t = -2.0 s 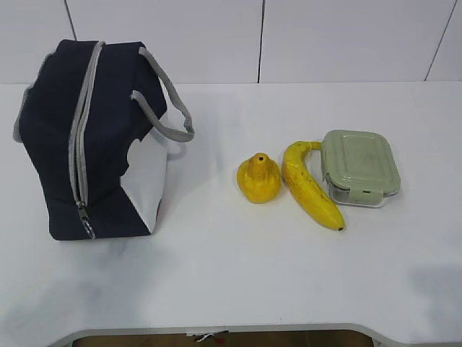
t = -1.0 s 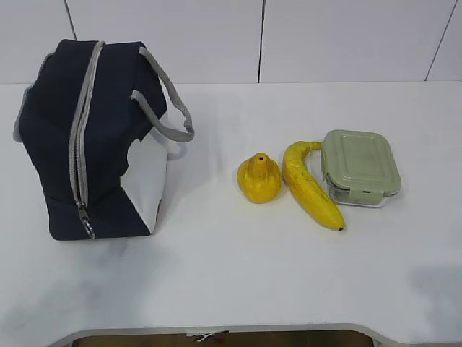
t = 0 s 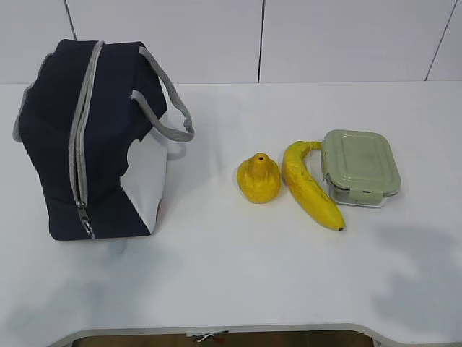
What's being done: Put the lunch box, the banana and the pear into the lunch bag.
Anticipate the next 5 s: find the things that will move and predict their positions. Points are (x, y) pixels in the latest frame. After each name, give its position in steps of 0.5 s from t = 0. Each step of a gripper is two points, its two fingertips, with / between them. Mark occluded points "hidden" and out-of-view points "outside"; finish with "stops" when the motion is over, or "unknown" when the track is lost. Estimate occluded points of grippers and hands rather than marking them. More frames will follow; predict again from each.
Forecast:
robot's right gripper: outside outside (420, 161)/(452, 177) (370, 132)/(399, 150) (423, 99)/(441, 126) (429, 140)/(446, 165) (423, 150)/(438, 174) (422, 134)/(440, 163) (413, 144)/(430, 173) (409, 134)/(424, 161) (403, 138)/(416, 163)

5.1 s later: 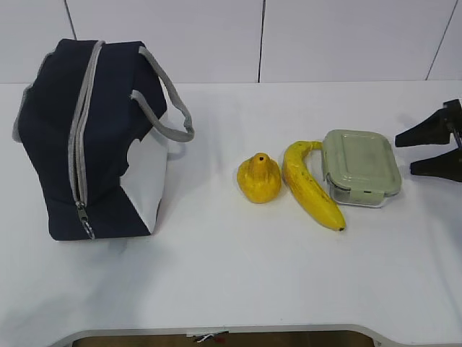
clear lunch box with green lid: (360, 168) (362, 168) (359, 168) (356, 168) (352, 167) (351, 166) (360, 140) (374, 100) (358, 62) (303, 33) (265, 17)
robot's right gripper: (396, 144)/(410, 168) (376, 153)/(390, 176) (366, 153)/(379, 176) (365, 155)/(377, 176) (366, 156)/(375, 172) (366, 154)/(374, 170) (372, 149)/(381, 165) (393, 95)/(404, 113) (372, 50)/(383, 71) (315, 5)/(322, 35) outside/(306, 19)

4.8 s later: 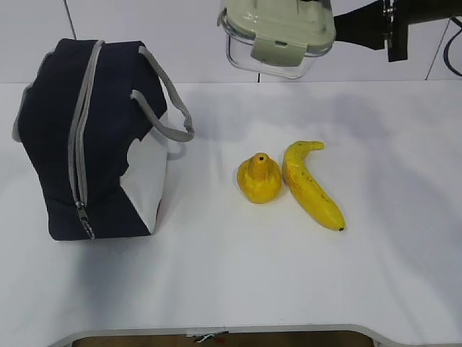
navy lunch bag with grey handles: (94, 140) (94, 140) (96, 139) (103, 135) (110, 131) (110, 126) (140, 128) (148, 128) (150, 132) (153, 136) (153, 136)
clear lunch box with green lid: (276, 22) (247, 11) (216, 11) (190, 23) (163, 35) (173, 96) (169, 103) (163, 121) (161, 138) stops
yellow pear: (259, 179) (259, 179) (259, 179) (259, 179) (259, 179) (259, 179) (262, 176) (261, 177) (265, 179) (269, 179) (269, 179)
robot's left gripper: outside outside/(23, 86) (35, 95)/(56, 88) (54, 94)/(56, 94) (72, 65)/(73, 64) (88, 52)/(89, 51) (134, 63)/(135, 62) (134, 62)/(135, 62) (129, 76)/(130, 76) (130, 83)/(131, 83) (130, 83)/(131, 83)
robot's right gripper: outside/(308, 28) outside/(290, 11) outside/(247, 6) (195, 0)/(205, 33) (194, 15)/(205, 44) (196, 93)/(210, 112) (179, 86)/(193, 105) (173, 112)/(185, 129) (172, 126)/(183, 144) (175, 139)/(186, 157) (175, 139)/(187, 158)

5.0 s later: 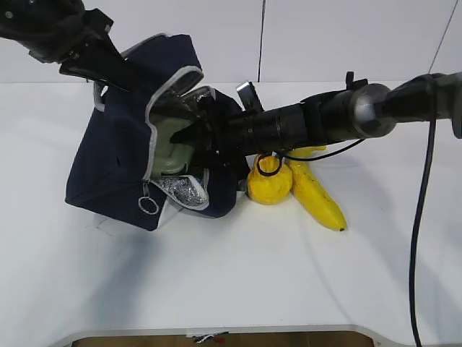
navy lunch bag with grey handles: (153, 136) (151, 135) (150, 135) (150, 134) (148, 133) (137, 129) (135, 128) stops
clear lunch box with green lid: (162, 142) (159, 145) (159, 149) (159, 152) (156, 153) (140, 152) (137, 152) stops
robot's left gripper: (130, 83)/(131, 83) (129, 85)/(131, 84) (129, 86)/(131, 86) (129, 91)/(130, 90) (125, 90)/(126, 90) (87, 85)/(88, 84) (86, 86)/(88, 86) stops
robot's right gripper: (175, 139)/(187, 158) (173, 130)/(185, 155) (169, 119)/(182, 142) (190, 120)/(210, 132) (218, 80)/(242, 88) (265, 61)/(293, 63) (297, 120)/(325, 118) (302, 135)/(331, 131) (298, 162)/(325, 159) (285, 155)/(311, 154) (284, 173)/(310, 171)

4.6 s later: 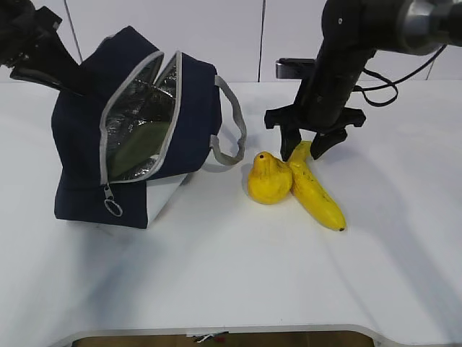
navy lunch bag with grey handles: (133, 129) (133, 129) (133, 129) (133, 129) (135, 128) (146, 128) (147, 127) (146, 127) (143, 127) (135, 128) (134, 128)
clear lunch box with green lid: (135, 152) (135, 152) (135, 152) (135, 152) (137, 152) (150, 152) (151, 152) (151, 152) (149, 152) (138, 154) (136, 154)
yellow banana: (312, 187) (318, 188) (323, 190) (290, 119) (221, 77) (188, 112) (170, 116) (167, 126) (166, 129) (155, 127) (153, 127)
robot's left gripper: (86, 89)/(87, 89) (86, 89)/(87, 89) (86, 89)/(87, 89) (86, 89)/(87, 89) (91, 86)/(92, 85) (107, 70)/(107, 69) (106, 70)/(107, 69) (106, 70)/(107, 69) (105, 72)/(106, 72) (95, 82)/(96, 82) (91, 86)/(92, 85)
robot's right gripper: (284, 156)/(311, 155) (284, 173)/(310, 172) (298, 175)/(314, 173) (266, 109)/(282, 112) (198, 47)/(215, 56) (169, 80)/(185, 90) (158, 80)/(173, 92) (152, 69)/(177, 91) (149, 49)/(176, 73) (184, 43)/(215, 58) (261, 66)/(295, 66)

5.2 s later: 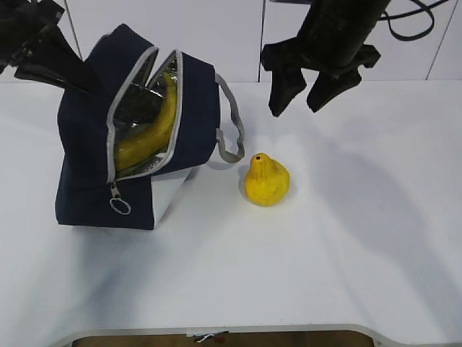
yellow pear: (266, 180) (266, 180) (266, 180) (266, 180) (266, 179) (266, 179) (258, 153) (223, 112) (178, 107) (161, 124) (149, 137)
robot's right gripper: (275, 110)/(308, 107) (253, 141)/(285, 138) (245, 155)/(274, 149) (247, 164)/(274, 157) (247, 169)/(272, 162) (254, 167)/(271, 162) (247, 132)/(261, 129) (238, 76)/(255, 76) (164, 67)/(180, 75) (155, 85)/(179, 98) (162, 48)/(192, 64)

